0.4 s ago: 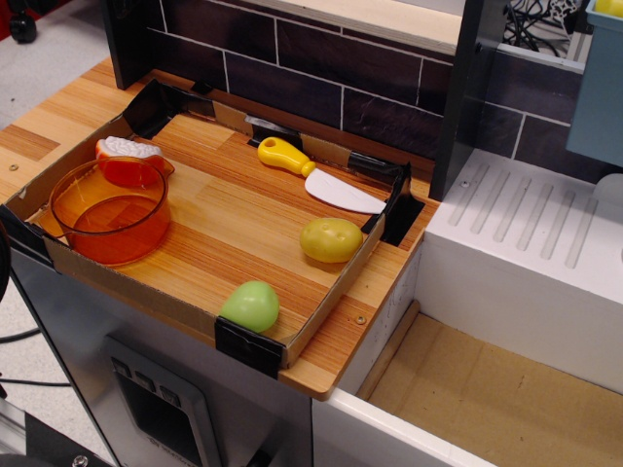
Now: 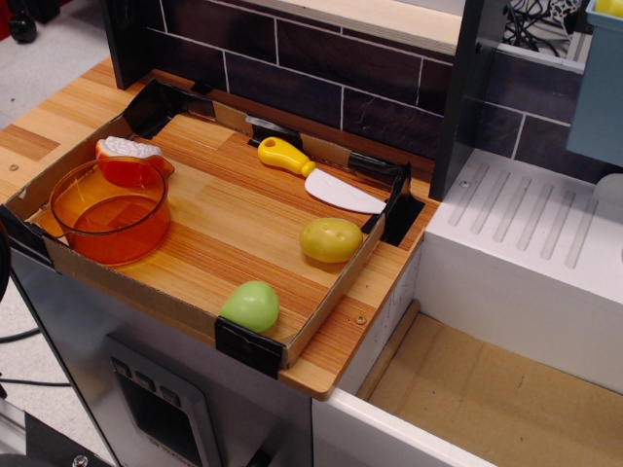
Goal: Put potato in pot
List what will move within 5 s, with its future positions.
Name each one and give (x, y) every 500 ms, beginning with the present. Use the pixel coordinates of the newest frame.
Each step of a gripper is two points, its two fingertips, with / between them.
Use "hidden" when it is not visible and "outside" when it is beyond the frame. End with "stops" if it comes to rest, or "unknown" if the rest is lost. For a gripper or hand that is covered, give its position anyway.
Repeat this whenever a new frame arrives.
yellow toy potato: (331, 240) (331, 240) (331, 240) (331, 240) (331, 240) (331, 240) (331, 240) (326, 226) (249, 183) (154, 135) (97, 129)
black robot gripper: outside outside (237, 115)/(250, 99) (251, 133)/(278, 105) (274, 175)/(313, 135) (289, 228)/(324, 184) (311, 255)/(339, 214) (315, 246)/(339, 208) (235, 202)/(259, 166) (138, 154)/(162, 119) (78, 135)/(103, 100)

